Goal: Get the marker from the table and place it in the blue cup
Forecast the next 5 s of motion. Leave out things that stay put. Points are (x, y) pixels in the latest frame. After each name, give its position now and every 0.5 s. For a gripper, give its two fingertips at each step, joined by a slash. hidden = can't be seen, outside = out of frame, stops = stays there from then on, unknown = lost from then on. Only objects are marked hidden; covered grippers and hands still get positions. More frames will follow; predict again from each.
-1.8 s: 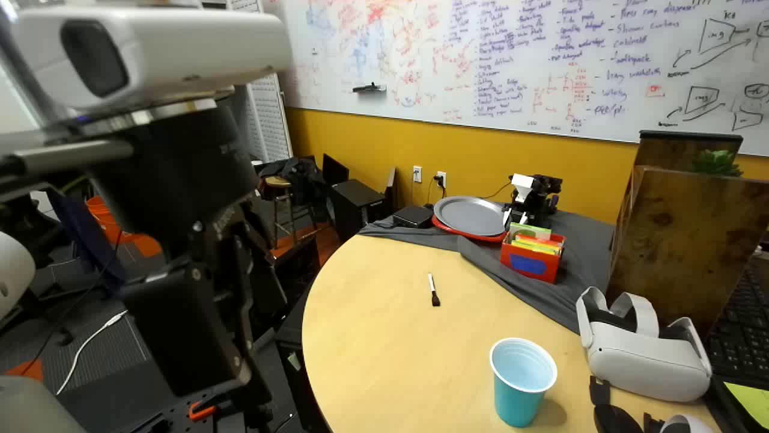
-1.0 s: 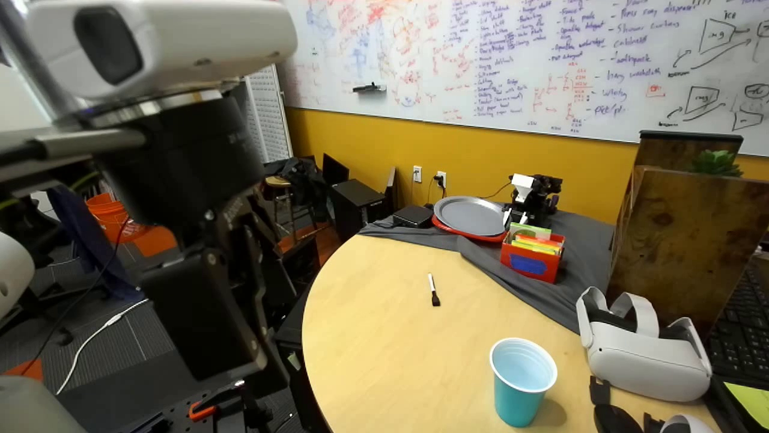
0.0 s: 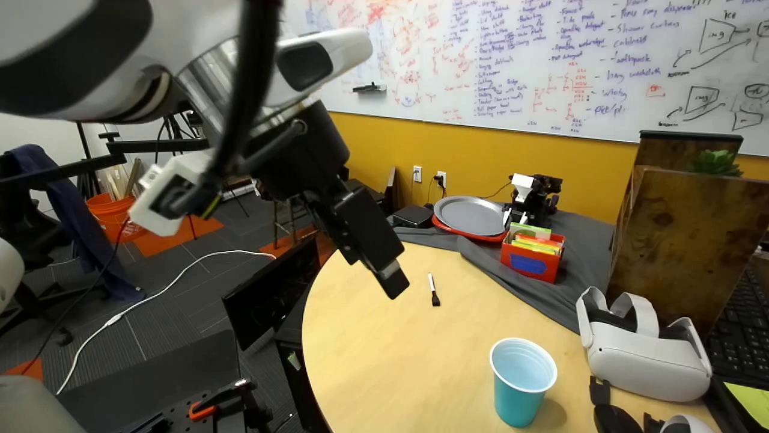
gripper: (400, 288)/(360, 259) (413, 275)/(362, 265) (419, 263)/(366, 265) (433, 247)/(383, 257) (437, 241)/(391, 251) (437, 238)/(391, 248) (437, 233)/(392, 245) (433, 230)/(390, 242) (435, 232)/(394, 244) (438, 244)/(399, 254) (440, 250)/(403, 259)

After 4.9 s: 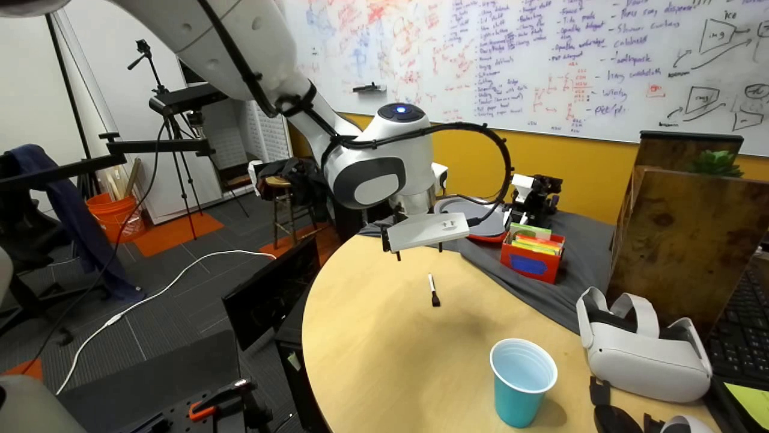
gripper: (439, 249)/(402, 258) (446, 257)/(410, 266) (448, 264)/(413, 271) (445, 274)/(411, 278) (442, 281)/(409, 285) (442, 286)/(410, 289) (441, 288)/(413, 289) (442, 289)/(413, 290) (437, 291)/(419, 291) (431, 290)/(428, 290) (434, 287)/(431, 287)

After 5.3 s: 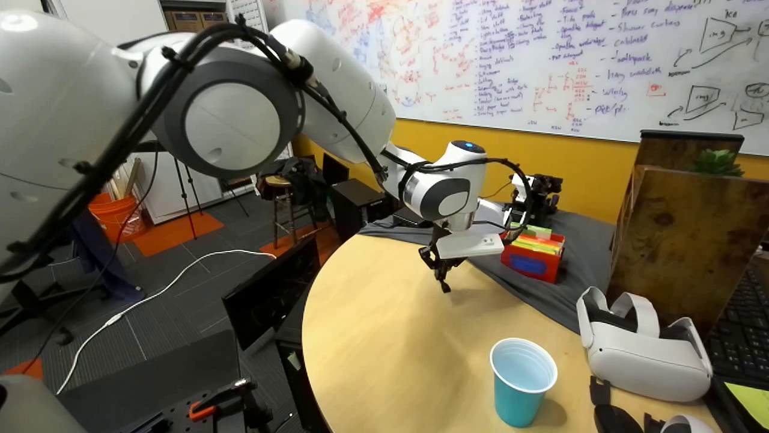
white marker with black cap: (441, 277) (453, 257) (460, 254) (463, 247) (469, 247) (491, 267) (510, 290) (523, 312) (534, 331) (540, 337) (540, 345)
gripper: (442, 278)/(439, 278) (455, 257)/(451, 258) (463, 255)/(459, 256) (465, 246)/(460, 247) (474, 246)/(468, 248) (495, 263)/(488, 266) (513, 288)/(505, 290) (521, 310)/(514, 313) (534, 328)/(528, 331) (543, 332)/(537, 336) (541, 339)/(536, 343)

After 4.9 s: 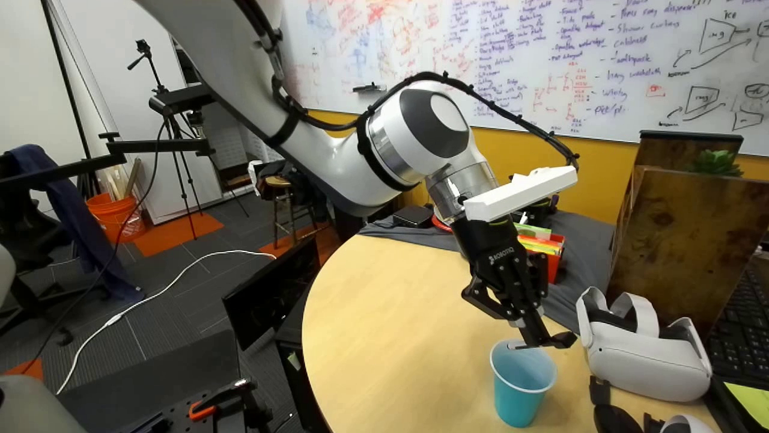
white marker with black cap: (540, 344) (542, 348) (545, 350) (543, 353) (540, 356) (536, 361) (535, 367) (531, 376) (521, 388) stops
gripper: (541, 338)/(536, 342) (542, 344)/(537, 348) (547, 344)/(542, 348) (544, 349)/(539, 352) (541, 352)/(536, 355) (536, 356)/(531, 359) (534, 362)/(530, 366) (536, 362)/(523, 373) (543, 347)/(510, 373) (553, 331)/(518, 361) (560, 309)/(524, 340)

